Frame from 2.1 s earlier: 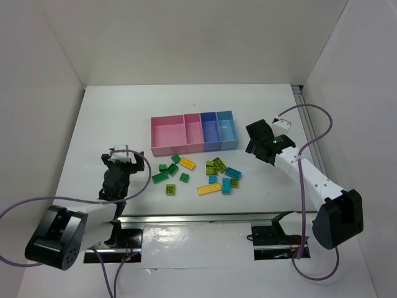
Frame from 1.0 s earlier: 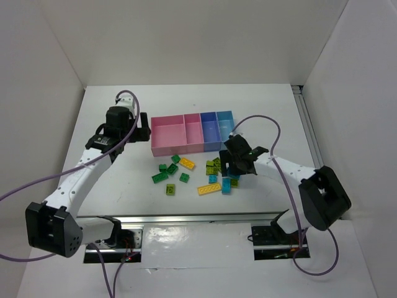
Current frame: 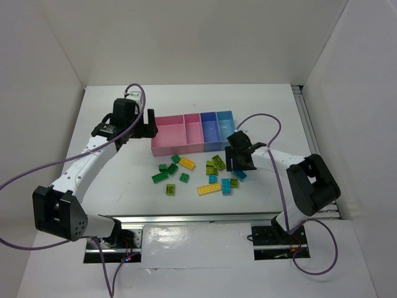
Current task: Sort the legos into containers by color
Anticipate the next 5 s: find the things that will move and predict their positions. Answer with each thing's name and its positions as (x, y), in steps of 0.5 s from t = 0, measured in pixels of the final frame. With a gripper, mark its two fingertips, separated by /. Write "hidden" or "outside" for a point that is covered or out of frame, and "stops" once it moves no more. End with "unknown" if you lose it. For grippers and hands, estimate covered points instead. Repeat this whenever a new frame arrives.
long teal brick: (239, 174) (244, 176) (239, 162) (230, 131) (226, 124) (226, 124) (226, 124) hidden (226, 124) hidden (228, 123)
rounded teal brick: (226, 186) (226, 186) (226, 186) (226, 186) (226, 186) (226, 186) (224, 186) hidden (226, 124) (225, 133) (225, 133)
robot's left gripper: (133, 130)/(154, 130) (140, 131)/(160, 132) (143, 132)/(163, 133) (146, 133)/(166, 135) (147, 133)/(167, 134) (145, 133)/(165, 133) (146, 135)/(166, 135) stops
robot's right gripper: (231, 169)/(247, 168) (234, 172)/(248, 173) (241, 168)/(248, 169) (227, 121)/(234, 122) (225, 123)/(238, 125) (217, 179)/(234, 180) (221, 187)/(229, 188) (224, 146)/(231, 147) (222, 119)/(235, 121) (216, 139)/(229, 138) (205, 181)/(221, 179)

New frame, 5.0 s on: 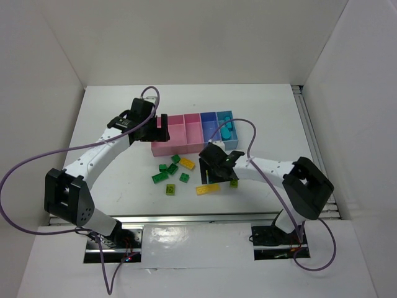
small lime brick: (234, 183) (234, 183) (234, 183) (234, 183) (234, 183) (233, 183) hidden (207, 122) (207, 127) stops
medium lime brick: (171, 189) (171, 189) (171, 189) (171, 189) (171, 189) (171, 189) (171, 189) (171, 189) (171, 189) (172, 187) (178, 174)
robot's left gripper: (145, 137)/(166, 138) (145, 138)/(166, 138) (145, 139)/(165, 139) (146, 140)/(166, 141) (145, 141)/(165, 141) (147, 140)/(167, 141) (146, 140)/(166, 141) (146, 157)/(166, 157) (154, 187)/(171, 189) (163, 188)/(174, 189) (177, 168)/(180, 168)
robot's right gripper: (205, 181)/(221, 179) (209, 179)/(216, 178) (214, 141)/(221, 141) (219, 117)/(234, 120) (224, 164)/(243, 166) (228, 183)/(236, 184) (216, 146)/(223, 146) (206, 119)/(221, 120) (219, 129)/(234, 130) (221, 132)/(236, 133) (226, 132)/(241, 134)

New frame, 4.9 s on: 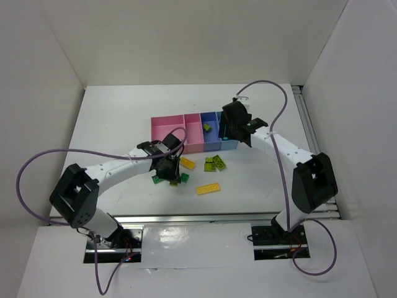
medium lime brick: (174, 181) (199, 142) (209, 134) (209, 137) (209, 137) (209, 137) (211, 139) stops
long lime brick: (219, 163) (219, 163) (219, 163) hidden (221, 160) hidden (210, 130) stops
long green brick: (160, 178) (160, 178) (160, 178) (160, 178) (160, 178) (160, 178) (160, 178) (161, 178) (167, 179) (169, 157) (175, 136)
robot's left gripper: (171, 180)/(174, 180) (201, 129)/(204, 129) (203, 121)/(216, 123) (166, 129)/(180, 130) (164, 133)/(177, 134) (157, 150)/(169, 152) (145, 169)/(165, 171) (153, 175)/(170, 178) (163, 180)/(169, 181) (167, 161)/(167, 161) (163, 131)/(175, 131)
robot's right gripper: (224, 133)/(239, 134) (231, 146)/(247, 149) (222, 165)/(238, 165) (217, 170)/(232, 168) (217, 162)/(223, 161) (216, 135)/(223, 135) (208, 124)/(224, 122) (217, 123)/(234, 123) (224, 128)/(240, 129) (224, 127)/(241, 128) (228, 125)/(245, 126)

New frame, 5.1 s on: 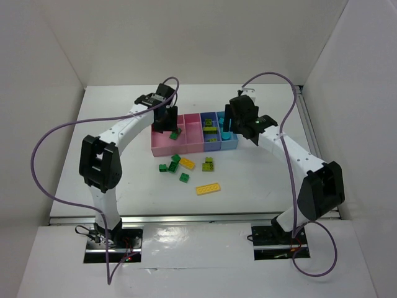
small green brick: (163, 168) (163, 168) (161, 168) (161, 161) (162, 138) hidden hidden hidden hidden (163, 133) (163, 133)
medium green brick: (173, 167) (173, 167) (173, 167) (173, 167) (173, 167) (173, 167) (172, 166) hidden (163, 145) hidden hidden
robot's left gripper: (162, 132)/(174, 132) (151, 165)/(162, 164) (156, 166)/(163, 165) (156, 161)/(159, 161) (157, 125)/(171, 123) (162, 162)/(178, 165) (170, 167)/(173, 167) (164, 134)/(172, 135) (164, 151)/(179, 153) (177, 174)/(189, 178) (178, 171)/(180, 172)
robot's right gripper: (228, 125)/(245, 127) (228, 130)/(245, 131) (228, 130)/(245, 131) (228, 130)/(245, 131) (229, 131)/(245, 132) (228, 133)/(245, 134) (228, 133)/(245, 134) (229, 138)/(245, 139) (227, 139)/(243, 140) stops

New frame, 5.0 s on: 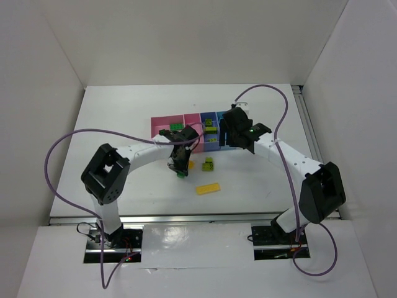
small green brick: (181, 174) (168, 126) (175, 132) (176, 132) hidden (176, 132) stops
short yellow brick: (187, 163) (187, 163) hidden hidden hidden hidden (190, 137) stops
long yellow brick: (208, 189) (208, 189) (208, 189) (208, 189) (208, 189) (208, 189) (208, 189) (208, 189) (207, 188) (207, 184) (205, 171)
robot's left gripper: (178, 171)/(180, 172) (162, 124)/(175, 123) (157, 122)/(172, 121) (138, 126)/(153, 122) (136, 126)/(152, 122) (135, 128)/(152, 124) (135, 127)/(152, 123) (135, 127)/(152, 123) (137, 128)/(154, 124) stops
robot's right gripper: (224, 141)/(241, 141) (220, 144)/(237, 143) (191, 180)/(205, 169) (186, 167)/(199, 157) (185, 164)/(191, 160) (190, 129)/(197, 127) (192, 127)/(207, 123) (205, 186)/(223, 177) (208, 194)/(224, 184) (201, 187)/(214, 177) (202, 181)/(207, 177)

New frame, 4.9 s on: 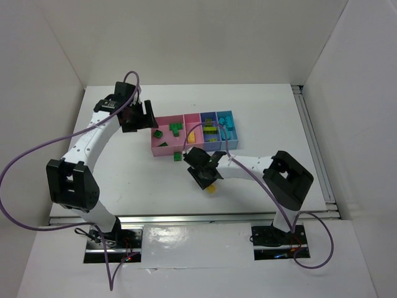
small green brick: (177, 156) (177, 156) (177, 156) (177, 156) (177, 156) hidden hidden (168, 134) stops
long yellow brick: (206, 184) (201, 125) (195, 130) stops
small lime brick: hidden (209, 160) (209, 160) (209, 160) (209, 160) (209, 160) (209, 160) (209, 160) hidden hidden (212, 127)
robot's left gripper: (137, 130)/(154, 127) (144, 136)/(160, 132) (157, 154)/(173, 151) (165, 159)/(181, 158) (169, 159)/(182, 158) (174, 159)/(178, 158) (162, 132)/(166, 131) (153, 131)/(172, 129) (146, 128)/(166, 125) (145, 131)/(165, 128) (140, 133)/(159, 130)
robot's right gripper: (203, 185)/(208, 181) (196, 125)/(202, 123) (188, 123)/(197, 121) (196, 123)/(211, 121) (220, 125)/(238, 125) (222, 131)/(240, 131) (219, 138)/(237, 138) (204, 155)/(222, 153) (202, 160)/(215, 159) (203, 158)/(210, 157) (208, 119)/(215, 120)

